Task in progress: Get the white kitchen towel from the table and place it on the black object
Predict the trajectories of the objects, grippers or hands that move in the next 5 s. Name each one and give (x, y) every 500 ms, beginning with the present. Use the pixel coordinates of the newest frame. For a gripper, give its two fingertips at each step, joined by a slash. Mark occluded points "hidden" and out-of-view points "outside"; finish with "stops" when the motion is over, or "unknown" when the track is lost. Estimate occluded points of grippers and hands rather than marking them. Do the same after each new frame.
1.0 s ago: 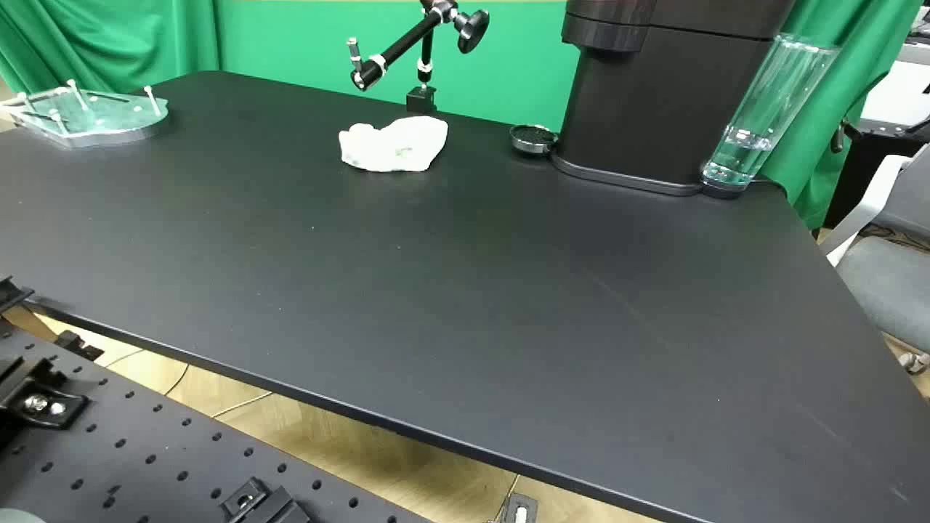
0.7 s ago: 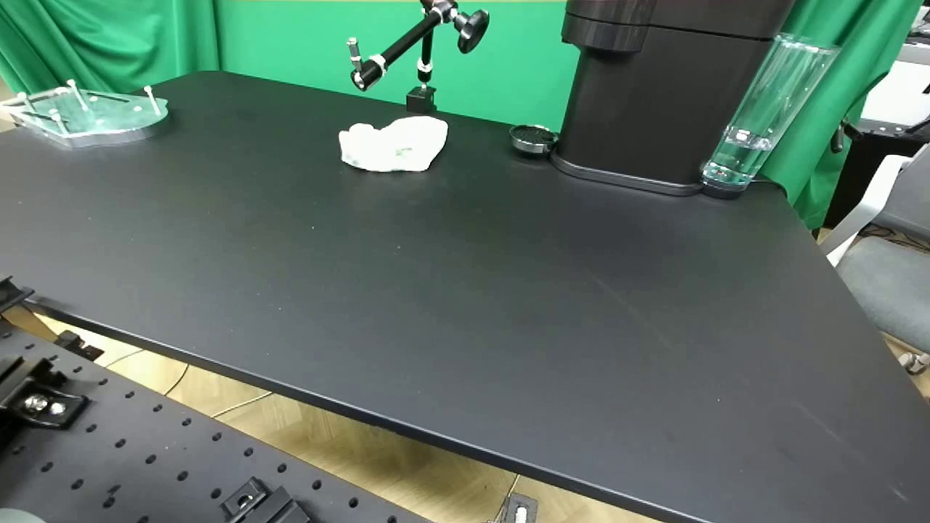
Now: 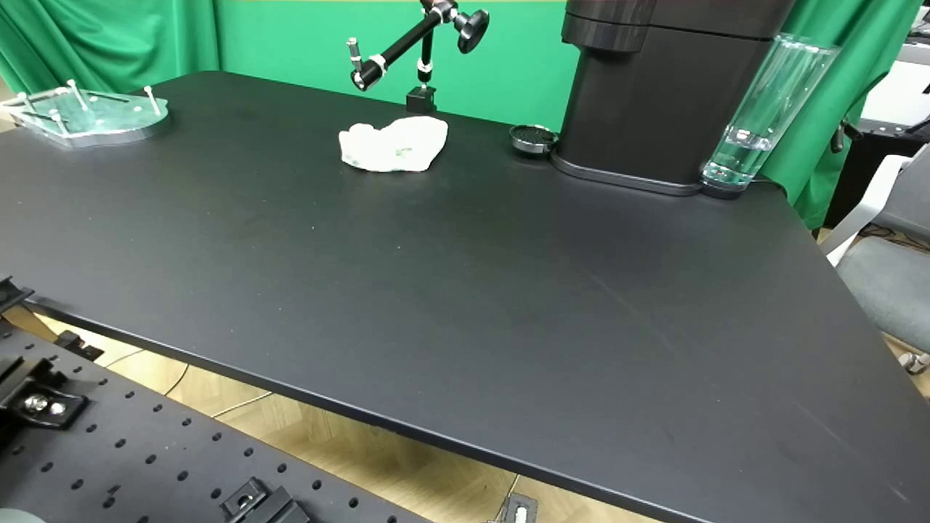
gripper: outside outside outside outside outside (448, 76)/(397, 85) (440, 107)/(399, 116) (442, 108)/(405, 125) (432, 124)/(397, 144) (436, 135)/(401, 155) (429, 152)/(411, 163)

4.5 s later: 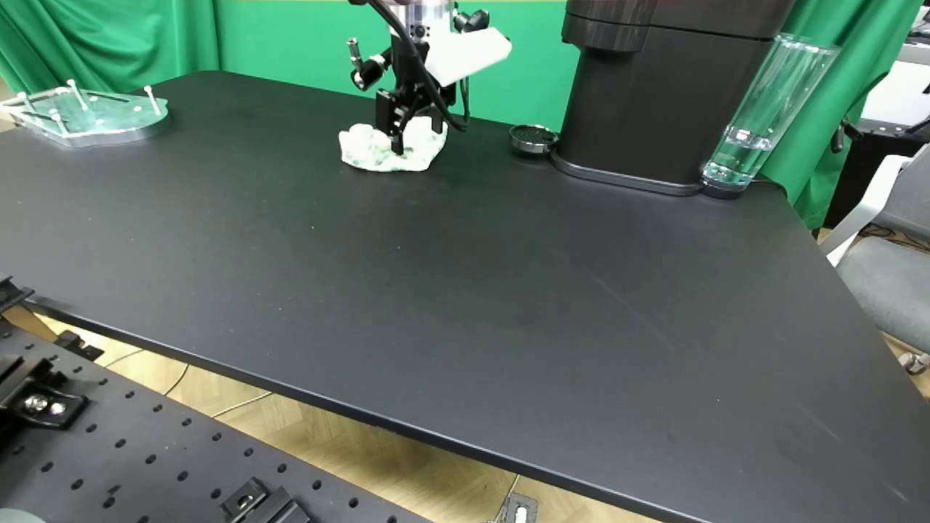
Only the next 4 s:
white kitchen towel: (394, 145) (395, 138) (396, 131) (397, 122) (394, 81) (385, 76) (381, 86) (385, 95) (388, 97)
gripper: (436, 135)/(401, 155) (430, 151)/(410, 163) (425, 148)/(423, 149) (421, 82)/(419, 82) outside outside (354, 40)/(352, 40) (360, 72)/(358, 72) (368, 70)/(357, 71)

